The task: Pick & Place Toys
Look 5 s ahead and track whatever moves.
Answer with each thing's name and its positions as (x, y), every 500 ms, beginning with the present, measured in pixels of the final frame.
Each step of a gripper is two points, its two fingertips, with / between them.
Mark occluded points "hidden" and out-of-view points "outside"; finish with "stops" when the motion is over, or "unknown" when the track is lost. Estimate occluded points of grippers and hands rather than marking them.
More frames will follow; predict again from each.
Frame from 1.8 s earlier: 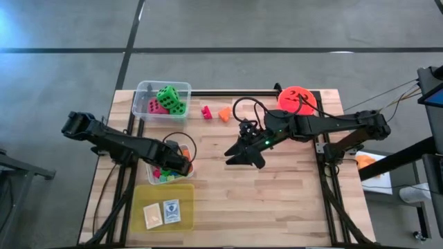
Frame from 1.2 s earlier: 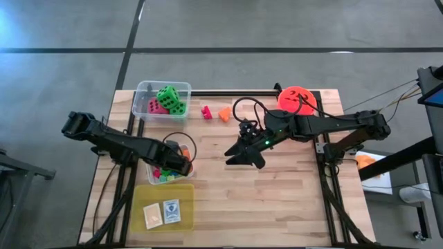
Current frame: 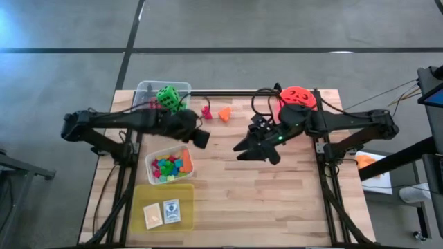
robot's left gripper: (202, 137)/(207, 139) (210, 129)/(214, 132) (213, 113)/(217, 116) (213, 112)/(219, 112) (217, 116)/(223, 116) (217, 116)/(223, 115) (217, 114)/(222, 112) (210, 111)/(215, 108) (209, 112)/(216, 107) (207, 110)/(215, 104) (209, 113)/(214, 108)

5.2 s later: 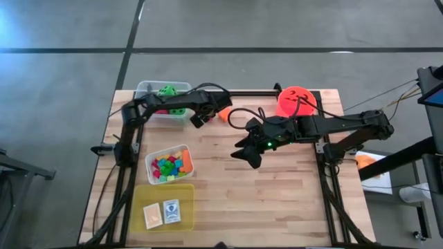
robot's left gripper: (209, 115)/(214, 111) (207, 116)/(211, 111) (206, 117)/(210, 113) (206, 120)/(210, 116) (202, 121)/(206, 116) (201, 121)/(205, 117) (202, 119)/(202, 118) (207, 124)/(207, 124) (201, 114)/(201, 114) (196, 114)/(199, 113) (196, 114)/(203, 112)

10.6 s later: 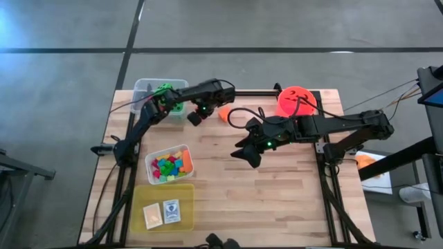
pink building brick: hidden hidden (198, 116) (199, 118) (201, 121) (202, 124) (202, 124) (203, 124) (213, 108) (219, 102) hidden
robot's left gripper: (201, 117)/(201, 117) (201, 114)/(201, 114) (198, 114)/(198, 114) (200, 118)/(200, 118) (201, 128)/(201, 128) (199, 123)/(205, 121) (196, 127)/(205, 124) (198, 128)/(207, 126) (202, 128)/(203, 127) (205, 129)/(206, 129) (217, 123)/(219, 122)

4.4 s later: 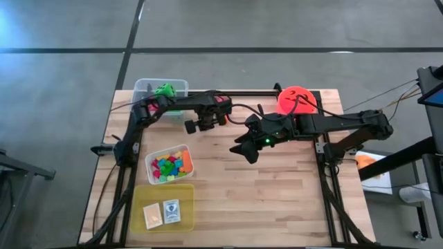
robot's left gripper: (204, 130)/(205, 130) (217, 123)/(218, 122) (208, 125)/(217, 121) (197, 112)/(197, 112) (183, 120)/(184, 120) (174, 124)/(175, 124) (179, 128)/(180, 128) stops
robot's right gripper: (230, 150)/(235, 142) (230, 150)/(235, 142) (230, 150)/(235, 142) (230, 150)/(235, 142) (230, 150)/(235, 142) (223, 133)/(228, 127) (223, 131)/(228, 120) (226, 130)/(232, 121) (232, 115)/(240, 107) (227, 122)/(235, 114) (224, 123)/(233, 118)

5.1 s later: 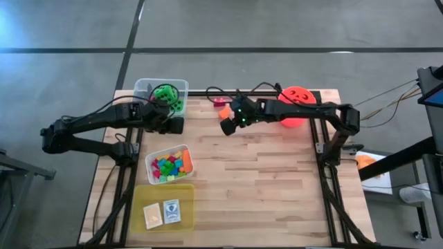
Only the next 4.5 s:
orange triangular block: (224, 114) (224, 114) (224, 114) (224, 114) (225, 115) (226, 116) (233, 126) (235, 128) stops
robot's left gripper: (179, 129)/(180, 129) (179, 129)/(180, 129) (179, 129)/(180, 129) (180, 130)/(180, 130) (180, 133)/(181, 134) (180, 135)/(181, 135) (181, 137)/(181, 137) (181, 139)/(182, 139) stops
robot's right gripper: (223, 125)/(232, 121) (221, 125)/(229, 120) (219, 118)/(229, 118) (217, 113)/(228, 114) (218, 113)/(228, 117) (223, 117)/(233, 121) (235, 130)/(246, 130) (228, 123)/(240, 124) (228, 125)/(239, 126) (227, 129)/(238, 130)

